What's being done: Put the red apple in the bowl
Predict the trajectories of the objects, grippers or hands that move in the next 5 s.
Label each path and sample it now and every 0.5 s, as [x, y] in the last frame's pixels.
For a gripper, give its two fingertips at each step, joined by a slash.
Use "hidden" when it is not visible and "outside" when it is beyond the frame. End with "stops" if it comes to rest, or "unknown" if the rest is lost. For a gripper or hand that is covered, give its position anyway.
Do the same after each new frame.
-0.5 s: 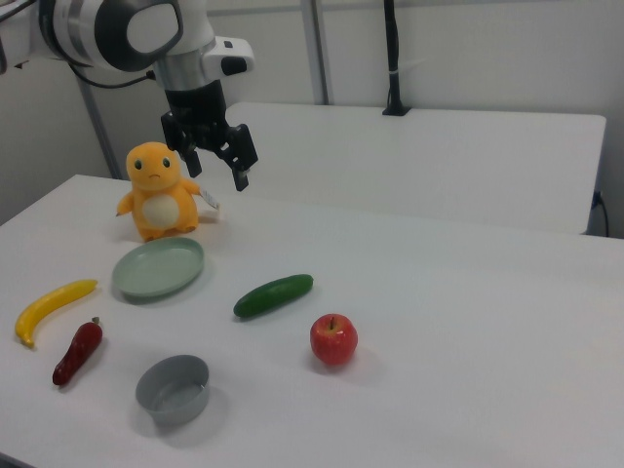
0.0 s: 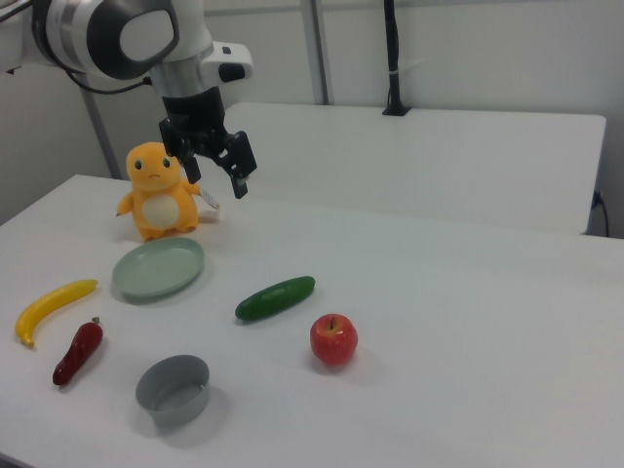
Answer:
red apple: [333, 339] [333, 339] [333, 339] [333, 339] [333, 339] [334, 337] [336, 329] [338, 321] [321, 313] [256, 303] [200, 314]
gripper: [241, 195]/[199, 183] [276, 209]/[235, 193] [313, 250]/[271, 233] [330, 291]/[290, 275] [343, 313]/[301, 300] [354, 326]/[313, 313] [361, 349]/[322, 340] [363, 347]/[328, 340] [345, 314]/[310, 309] [273, 297]/[237, 295] [221, 317]/[184, 317]

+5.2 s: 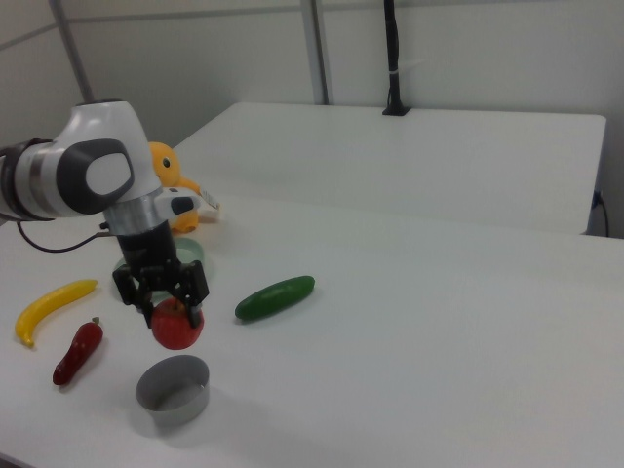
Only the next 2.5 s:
red apple: [176, 323] [172, 346] [167, 370] [165, 384] [169, 383] [174, 381]
gripper: [197, 325]/[159, 326] [181, 343]/[141, 344] [184, 344]/[135, 346] [183, 325]/[135, 326] [186, 227]/[148, 218] [214, 207]/[179, 197]

